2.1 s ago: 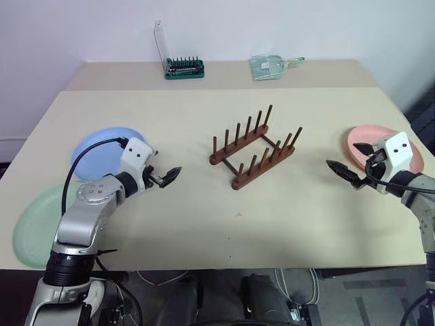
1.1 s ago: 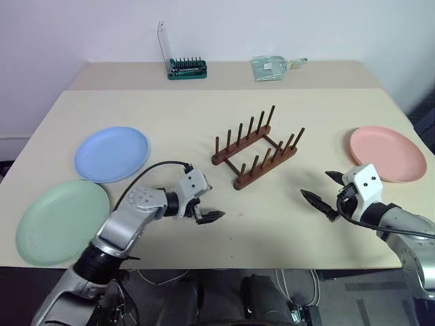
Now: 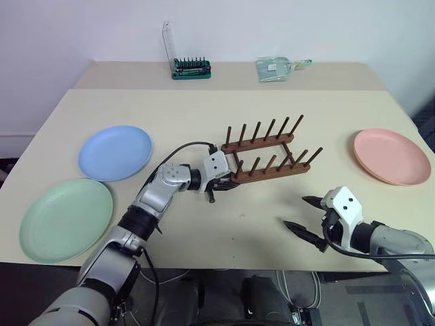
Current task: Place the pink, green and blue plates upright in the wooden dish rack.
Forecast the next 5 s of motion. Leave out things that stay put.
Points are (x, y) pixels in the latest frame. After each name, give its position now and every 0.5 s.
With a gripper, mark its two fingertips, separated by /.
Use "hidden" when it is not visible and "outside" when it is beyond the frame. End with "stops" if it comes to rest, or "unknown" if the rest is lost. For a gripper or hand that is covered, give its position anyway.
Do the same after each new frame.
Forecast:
wooden dish rack: (268, 153) (281, 165) (280, 163) (278, 156) (275, 152) (273, 149) (275, 148) (278, 149) stops
pink plate: (391, 156) (391, 156) (391, 156) (387, 155) (386, 154) (384, 152) (375, 131) (354, 98) (341, 96) (330, 114) (326, 120)
left gripper: (241, 183)/(232, 173) (245, 198)/(241, 179) (237, 203)/(234, 195) (258, 189)/(250, 179) (261, 191)/(255, 182) (263, 193)/(259, 184) (257, 192)/(253, 183) (248, 187)/(244, 179) (245, 185)/(241, 178) (246, 185)/(242, 178) (219, 176)/(210, 169)
right gripper: (283, 221)/(302, 198) (290, 218)/(306, 200) (314, 204)/(317, 200) (319, 183)/(322, 179) (343, 177)/(346, 173) (367, 171)/(370, 166) (365, 150)/(369, 146) (355, 116)/(361, 114) (346, 108)/(354, 107) (346, 108)/(358, 105) (355, 92)/(371, 80)

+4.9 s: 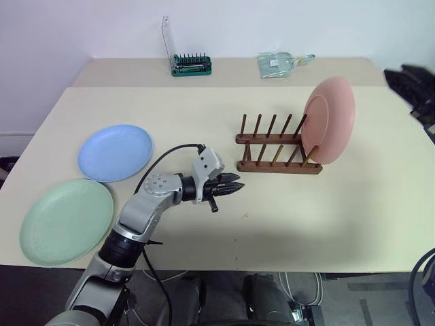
wooden dish rack: (279, 149) (276, 146) (276, 146) (276, 146) (277, 146) (276, 146) (269, 145) (266, 144) stops
pink plate: (328, 120) (320, 117) (322, 118) (323, 119) (325, 120) (322, 119) (313, 115) stops
green plate: (67, 223) (59, 229) (60, 226) (67, 221) (112, 182) (178, 130) (206, 107) (214, 70) (244, 39) (270, 77) (280, 107)
blue plate: (115, 154) (108, 156) (109, 154) (113, 149) (118, 143) (115, 145) (105, 149) (102, 150) stops
left gripper: (245, 184)/(241, 177) (116, 144)/(89, 137) (51, 210)/(40, 216) (51, 215)/(48, 219) (79, 173)/(76, 176) (145, 108)/(142, 111) (143, 84)/(133, 88) (67, 47)/(42, 58) (103, 98)/(72, 92) (178, 165)/(160, 149) (208, 191)/(195, 171)
right gripper: (384, 70)/(402, 65) (237, 179)/(246, 140) (234, 186)/(244, 151) (234, 192)/(244, 158) (228, 186)/(237, 149) (214, 174)/(219, 135) (208, 159)/(210, 131) (214, 123)/(219, 111) (239, 79)/(249, 77) (265, 93)/(274, 91) (272, 102)/(283, 101)

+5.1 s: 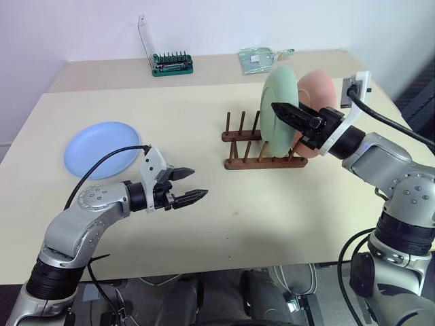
pink plate: (312, 114) (313, 118) (310, 118) (312, 119) (315, 119) (308, 117) (308, 117) (302, 117) (308, 117) stops
green plate: (279, 111) (278, 120) (275, 120) (277, 120) (281, 120) (273, 119) (273, 119) (267, 119) (273, 119) stops
blue plate: (101, 151) (101, 151) (101, 151) (111, 146) (124, 140) (193, 92) (189, 83) (205, 39) (239, 71) (240, 92) (240, 87)
left gripper: (208, 191)/(195, 171) (209, 189)/(195, 169) (148, 107)/(120, 107) (107, 123)/(86, 127) (97, 138)/(90, 141) (156, 79)/(153, 82) (151, 68)/(148, 71) (48, 80)/(17, 85) (190, 166)/(175, 154) (200, 185)/(187, 170) (200, 184)/(186, 170)
right gripper: (271, 104)/(283, 103) (268, 100)/(294, 88) (240, 100)/(268, 48) (207, 138)/(226, 94) (202, 158)/(215, 118) (202, 150)/(207, 113) (203, 134)/(200, 128) (200, 90)/(207, 85) (230, 86)/(239, 85) (231, 107)/(240, 105) (233, 98)/(242, 96)

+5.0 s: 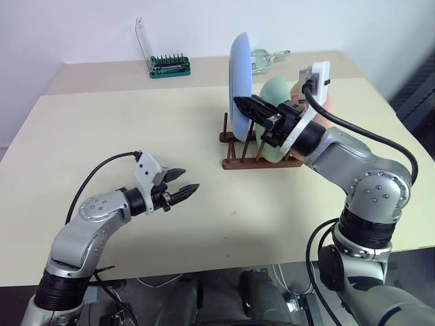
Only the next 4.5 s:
pink plate: (310, 118) (312, 118) (315, 119) (318, 120) (322, 122) (331, 124) (333, 124) (332, 124) (320, 122) (314, 121)
green plate: (275, 119) (282, 121) (291, 122) (294, 123) (297, 124) (292, 125) (283, 122) stops
blue plate: (240, 87) (240, 99) (241, 120) (244, 121) stops
left gripper: (200, 184)/(186, 170) (199, 184)/(186, 170) (199, 183)/(186, 169) (212, 189)/(201, 172) (226, 196)/(217, 175) (224, 194)/(214, 174) (224, 194)/(214, 174) (226, 194)/(217, 174) (226, 194)/(215, 175) (170, 173)/(156, 160)
right gripper: (233, 98)/(242, 96) (233, 99)/(243, 98) (233, 105)/(245, 103) (277, 131)/(284, 128) (322, 156)/(324, 153) (307, 145)/(311, 139) (347, 161)/(349, 158) (357, 141)/(360, 138) (338, 146)/(341, 143) (364, 162)/(366, 160)

